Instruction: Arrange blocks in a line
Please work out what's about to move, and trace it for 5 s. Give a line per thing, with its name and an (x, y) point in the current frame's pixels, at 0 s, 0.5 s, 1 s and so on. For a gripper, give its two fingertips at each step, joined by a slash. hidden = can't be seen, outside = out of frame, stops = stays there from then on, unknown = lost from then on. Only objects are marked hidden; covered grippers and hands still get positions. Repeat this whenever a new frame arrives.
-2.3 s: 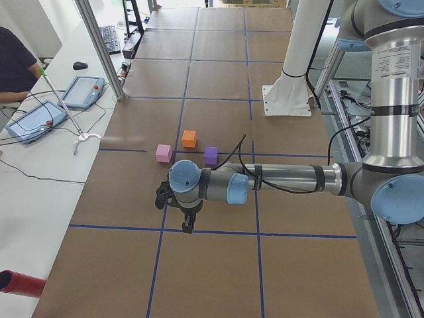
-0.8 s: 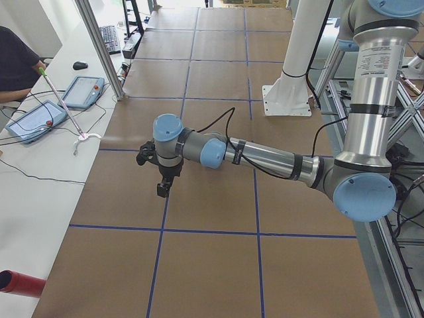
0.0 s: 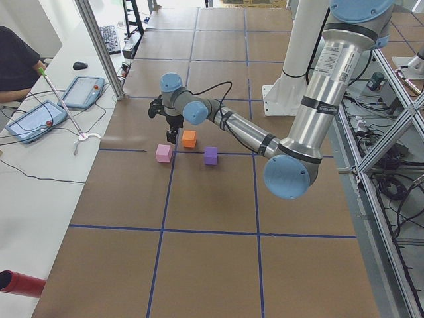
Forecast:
orange block: (189, 138) (189, 138) (189, 138) (189, 138) (189, 138) (189, 138) (183, 131) (182, 135) (183, 144) (185, 152) (186, 156)
robot's left gripper: (174, 144)/(180, 130) (181, 138)/(187, 124) (184, 140)/(189, 126) (185, 143)/(189, 130) (187, 145)/(191, 133) (188, 144)/(191, 135) (183, 136)/(185, 128) (181, 142)/(183, 133) (184, 154)/(186, 146) (183, 159)/(186, 151) (185, 161)/(188, 152)

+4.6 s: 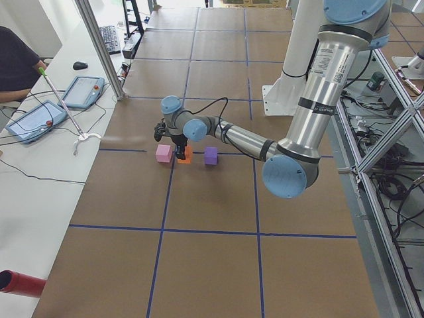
robot's left gripper: (184, 160)/(186, 151) (186, 161)/(188, 152) (187, 161)/(189, 153) (187, 161)/(189, 152) (187, 161)/(190, 151) (186, 162)/(190, 148) (186, 158)/(189, 143) (184, 151)/(187, 136) (170, 159)/(174, 143) (170, 196)/(178, 177) (189, 218)/(196, 197)

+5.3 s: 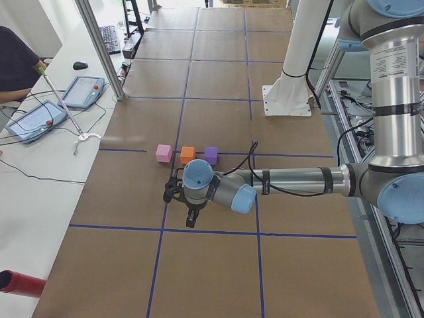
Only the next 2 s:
robot's left gripper: (192, 222)/(199, 201) (195, 230)/(198, 207) (189, 237)/(191, 213) (183, 233)/(185, 208) (184, 233)/(186, 208)

